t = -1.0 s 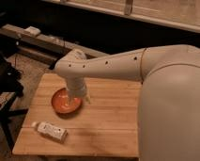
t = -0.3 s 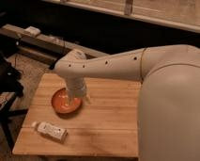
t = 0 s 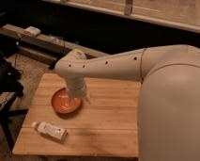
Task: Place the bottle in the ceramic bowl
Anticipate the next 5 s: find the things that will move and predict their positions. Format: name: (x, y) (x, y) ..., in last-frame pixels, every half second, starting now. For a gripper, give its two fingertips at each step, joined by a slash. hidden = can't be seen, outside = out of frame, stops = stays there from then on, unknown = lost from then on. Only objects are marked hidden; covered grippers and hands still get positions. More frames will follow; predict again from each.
plastic bottle with white label: (51, 131) (51, 131) (51, 131) (51, 131) (51, 131) (51, 131) (51, 131) (51, 131) (51, 131) (48, 128) (45, 118)
robot's right gripper: (70, 106)/(90, 104) (70, 106)/(90, 104) (70, 106)/(90, 104) (69, 107)/(89, 104) (55, 118)/(73, 107) (44, 134)/(60, 118) (42, 146)/(56, 127) (43, 145)/(56, 127) (44, 142)/(56, 125) (46, 138)/(52, 129) (42, 123)/(43, 122)

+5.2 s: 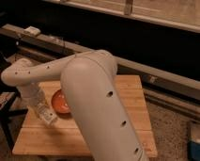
plastic bottle with white label: (44, 112) (53, 101) (60, 94) (64, 93) (66, 96) (67, 99) (66, 100) (67, 99) (68, 99) (67, 99) (66, 100)
robot's right gripper: (42, 116)/(43, 115) (51, 101)/(52, 100) (57, 95)/(63, 92) (55, 97)/(71, 90) stops

